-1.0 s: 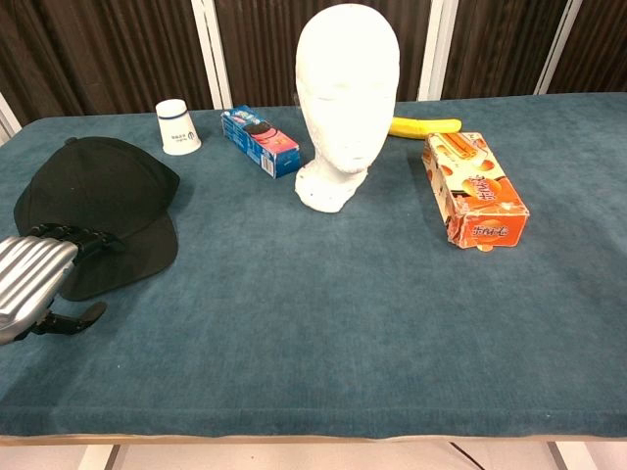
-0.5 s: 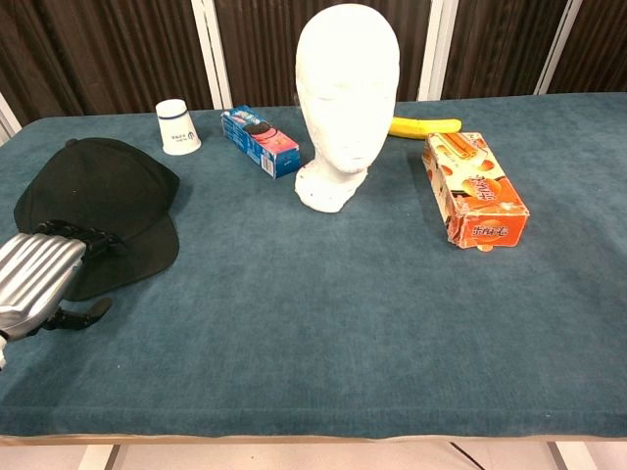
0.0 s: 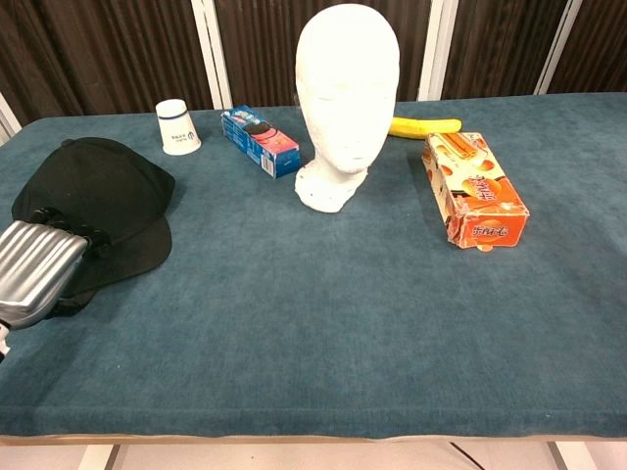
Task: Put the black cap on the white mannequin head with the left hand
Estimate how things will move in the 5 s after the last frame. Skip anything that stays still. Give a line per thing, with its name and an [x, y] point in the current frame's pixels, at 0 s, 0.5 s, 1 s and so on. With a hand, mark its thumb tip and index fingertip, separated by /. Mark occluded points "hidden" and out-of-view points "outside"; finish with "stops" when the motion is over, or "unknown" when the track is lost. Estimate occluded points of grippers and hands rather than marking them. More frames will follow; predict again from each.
black baseball cap: [94, 211] [90, 199] [84, 164] [71, 54] hidden [250, 0] [321, 2] [333, 10] [336, 30] [333, 50] [335, 70]
left five-fingered robot hand: [99, 284]/[104, 252] [91, 255]/[96, 221] [43, 188]/[37, 145] outside outside outside outside [319, 42]/[345, 0] [312, 69]/[342, 21] [296, 105]/[343, 10] [252, 141]/[296, 20]

